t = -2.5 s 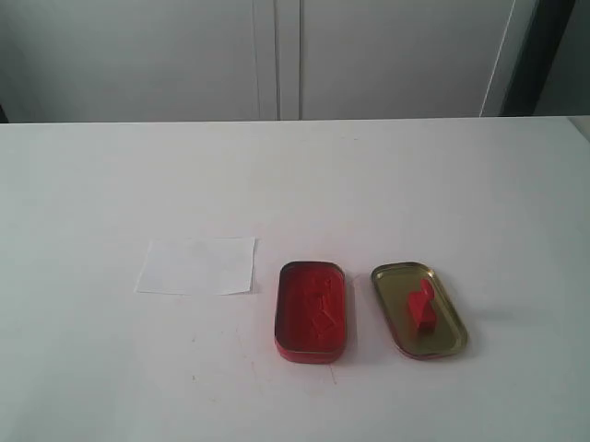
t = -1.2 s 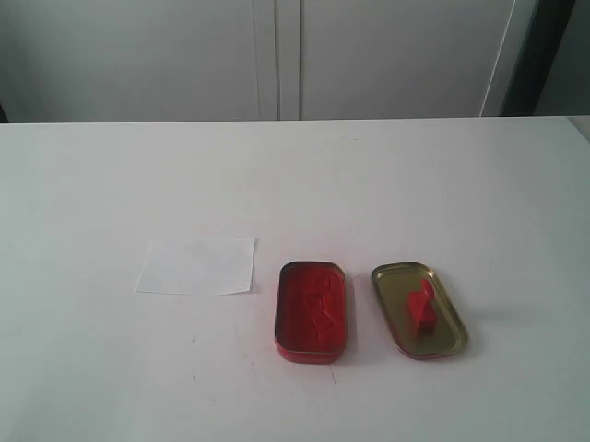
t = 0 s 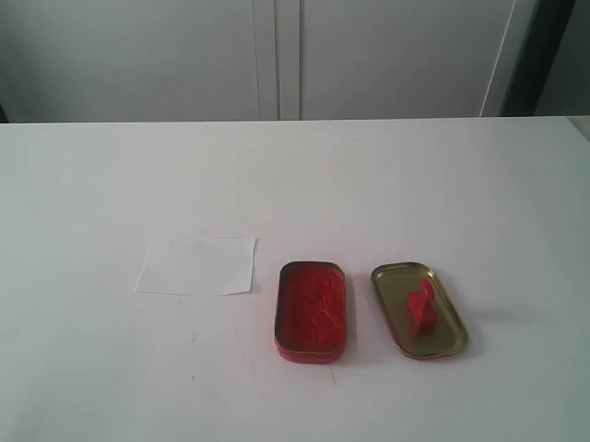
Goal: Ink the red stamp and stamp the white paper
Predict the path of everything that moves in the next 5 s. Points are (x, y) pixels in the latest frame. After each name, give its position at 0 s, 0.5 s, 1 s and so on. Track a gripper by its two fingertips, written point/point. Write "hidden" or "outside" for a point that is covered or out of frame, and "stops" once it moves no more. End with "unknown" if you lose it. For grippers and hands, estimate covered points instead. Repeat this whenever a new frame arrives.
robot's right gripper: outside outside (549, 235)/(549, 235) (538, 232)/(538, 232) (479, 256)/(479, 256) (431, 277)/(431, 277) (422, 280)/(438, 278) (417, 289)/(438, 286) (415, 302)/(435, 299) (413, 307)/(433, 305) (417, 307)/(429, 306)

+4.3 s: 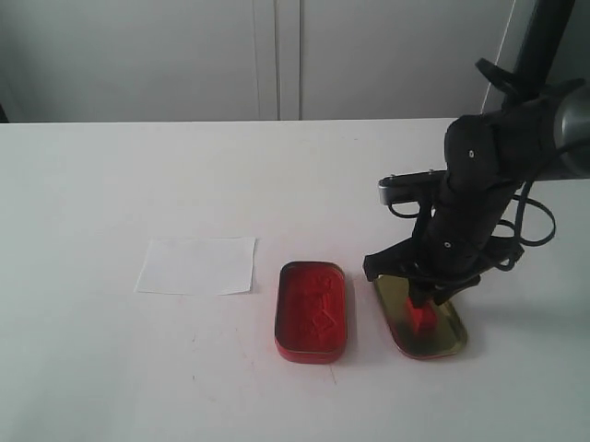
red stamp: (422, 308) (422, 309) (424, 302) (417, 283) (379, 268) (323, 265) (304, 267) (309, 272) (315, 280) (318, 287) (319, 287)
robot's right gripper: (413, 302)/(434, 299) (417, 307)/(429, 306) (417, 296)/(429, 295) (418, 288)/(430, 287) (370, 265)/(382, 265) (315, 259)/(328, 257) (293, 270)/(305, 267) (302, 281)/(313, 278) (310, 288)/(322, 284) stops

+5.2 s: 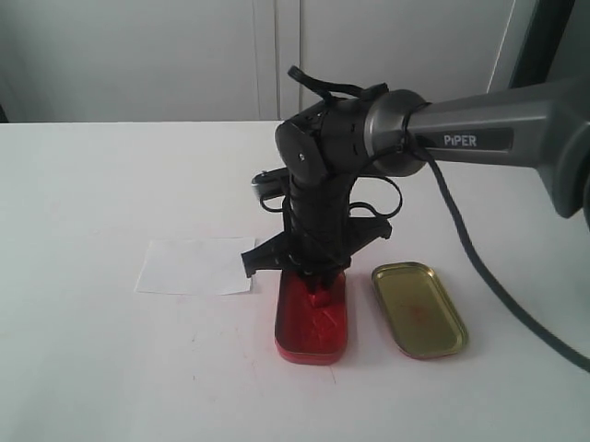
red stamp: (320, 287) (318, 282) (316, 276) (313, 271) (306, 256) (299, 242) (286, 234) (262, 236) (237, 238) (219, 241) (224, 247)
robot's right gripper: (310, 286)/(322, 283) (309, 271)/(320, 268) (308, 271)/(319, 268) (309, 269)/(320, 266) (308, 268)/(319, 265) (301, 257)/(312, 254) (283, 232)/(293, 229) (252, 235)/(262, 233) (227, 237)/(238, 235) (218, 239)/(229, 237) (223, 252)/(233, 248)

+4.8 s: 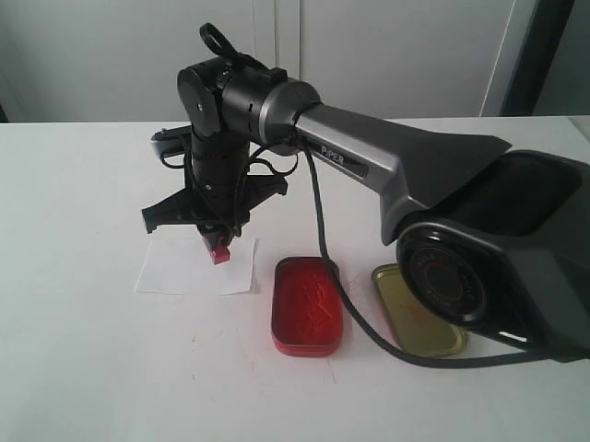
red stamp: (218, 244) (232, 252) (236, 262) (238, 268) (233, 265) (230, 276) stops
robot's right gripper: (214, 244)/(225, 241) (229, 250)/(239, 246) (239, 259)/(248, 255) (234, 268)/(243, 264) (227, 263)/(237, 259) (226, 278)/(236, 275) (230, 287)/(240, 283) (230, 292)/(240, 288) stops

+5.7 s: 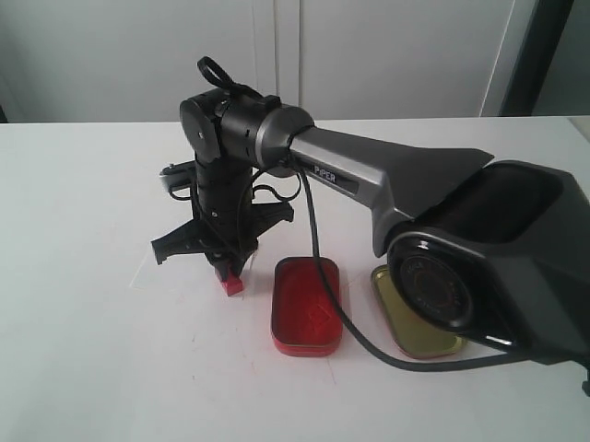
red stamp: (230, 276) (230, 276) (234, 271) (233, 256) (228, 240) (244, 230) (270, 224) (297, 217) (346, 223) (349, 216) (348, 230)
robot's right gripper: (228, 294)/(238, 291) (228, 280)/(238, 277) (229, 272)/(239, 268) (228, 255)/(238, 251) (223, 235)/(233, 231) (225, 233)/(235, 229) (245, 223)/(255, 220) (288, 214)/(298, 212) (342, 221)/(352, 222) (338, 211)/(346, 216) (337, 227)/(344, 231)

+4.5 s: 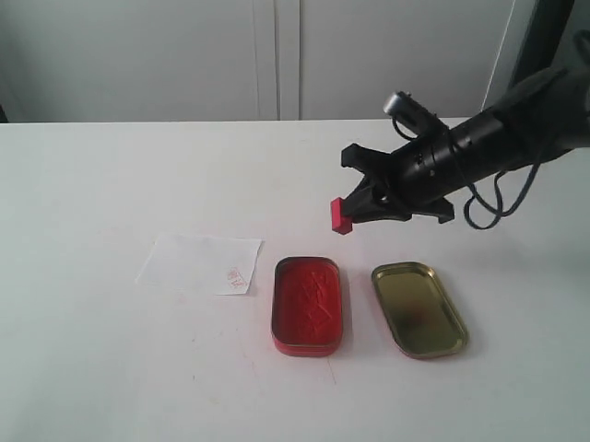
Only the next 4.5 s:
red stamp: (349, 215) (348, 230) (351, 228) (355, 233) (359, 238) stops
robot's right gripper: (342, 211)/(349, 215) (337, 227)/(344, 232) (341, 225)/(348, 230) (340, 228)/(349, 235) (342, 228)/(369, 247) (374, 214)/(401, 228) (413, 233)/(414, 233) (467, 243)/(468, 243) (535, 264)/(535, 264) (582, 269)/(582, 269)

